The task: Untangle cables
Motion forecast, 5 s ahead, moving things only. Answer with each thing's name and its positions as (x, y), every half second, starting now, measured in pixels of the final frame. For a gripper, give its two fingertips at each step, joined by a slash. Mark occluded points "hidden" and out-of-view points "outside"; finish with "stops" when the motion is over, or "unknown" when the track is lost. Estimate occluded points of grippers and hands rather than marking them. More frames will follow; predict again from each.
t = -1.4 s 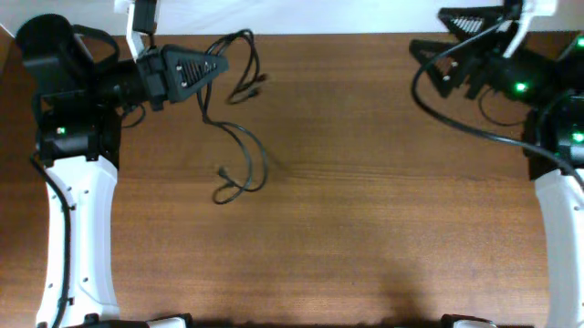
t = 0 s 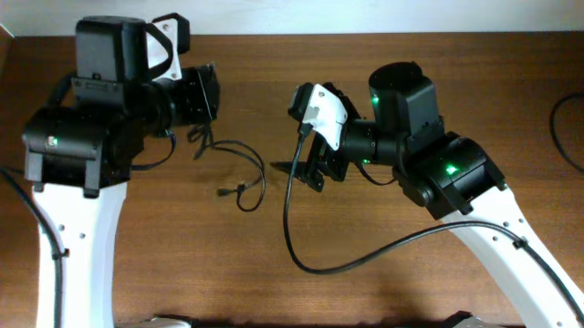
thin black cable: (226, 157) (242, 141) (258, 126) (273, 126) (290, 144) (332, 122) (466, 130) (558, 139) (555, 168) (561, 154) (562, 150)
thin black cable: (228, 159) (242, 142) (257, 124) (270, 119) (279, 170) (281, 182) stops
robot's left gripper: (217, 87)/(218, 87) (210, 53)/(210, 53) (247, 46)/(247, 46) (262, 43)/(262, 43) (248, 45)/(277, 38) (202, 45)/(229, 34) (199, 54)/(228, 44) (201, 65)/(229, 55) (201, 85)/(230, 73) (203, 81)/(235, 72) (199, 81)/(239, 74)
robot's right gripper: (273, 163)/(291, 107) (254, 155)/(257, 104) (249, 153)/(250, 117) (249, 134)/(249, 134) (250, 131)/(250, 131) (303, 82)/(303, 82) (484, 24)/(484, 24) outside outside outside (473, 117)/(507, 140)

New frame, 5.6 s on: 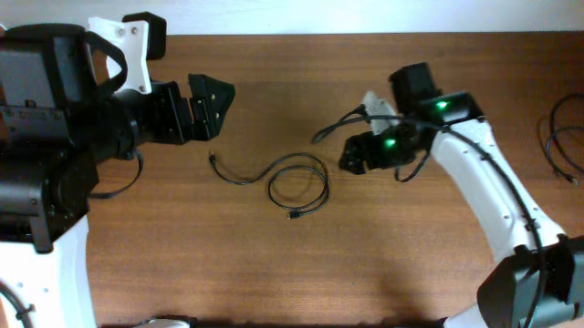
thin black cable: (281, 182) (281, 182) (281, 182) (277, 181) (327, 140) (494, 123) (579, 171) hidden hidden hidden hidden
robot's left gripper: (178, 91)/(234, 90) (166, 103)/(224, 99) (159, 106)/(218, 101) (159, 106)/(218, 101) (151, 109)/(212, 103) (145, 103)/(207, 97) (146, 102)/(208, 95) (171, 88)/(229, 92) (90, 87)/(171, 96) (54, 143)/(133, 130) (48, 204)/(125, 185)
robot's right gripper: (342, 165)/(371, 160) (314, 187)/(352, 207) (296, 187)/(321, 205) (308, 194)/(309, 194) (335, 112)/(335, 112) (506, 51)/(506, 51) outside outside outside (557, 152)/outside (495, 177)/(562, 185)

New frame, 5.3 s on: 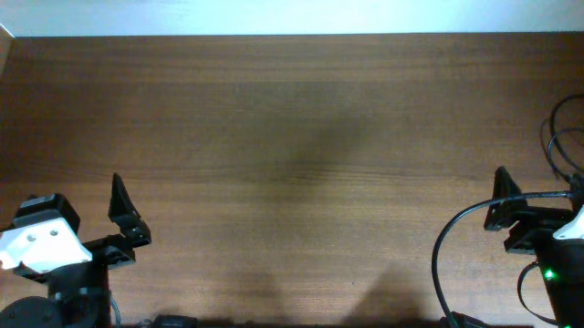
robot's left gripper: (38, 196)/(117, 175) (118, 174)/(189, 189) (123, 172)/(191, 180) (114, 159)/(181, 162) (123, 183)/(179, 177) (134, 206)/(183, 194) (145, 200)/(196, 197) stops
robot's right gripper: (500, 169)/(569, 176) (474, 206)/(533, 216) (472, 209)/(531, 219) (472, 209)/(531, 219) (472, 209)/(531, 219) (472, 209)/(531, 219) (472, 209)/(531, 219) (472, 209)/(531, 219) (472, 209)/(531, 219) (488, 158)/(557, 158) (452, 184)/(509, 187)

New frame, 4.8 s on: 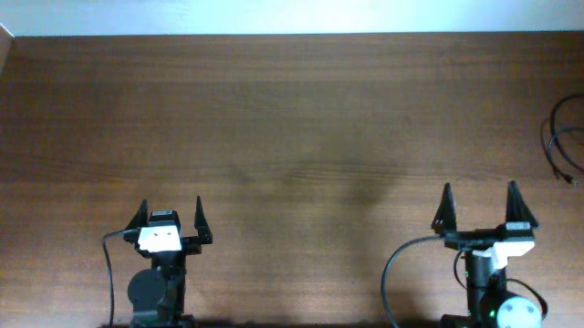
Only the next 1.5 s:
robot's right gripper: (452, 183)/(511, 182) (443, 187)/(497, 190) (423, 199)/(472, 198) (423, 199)/(472, 198)

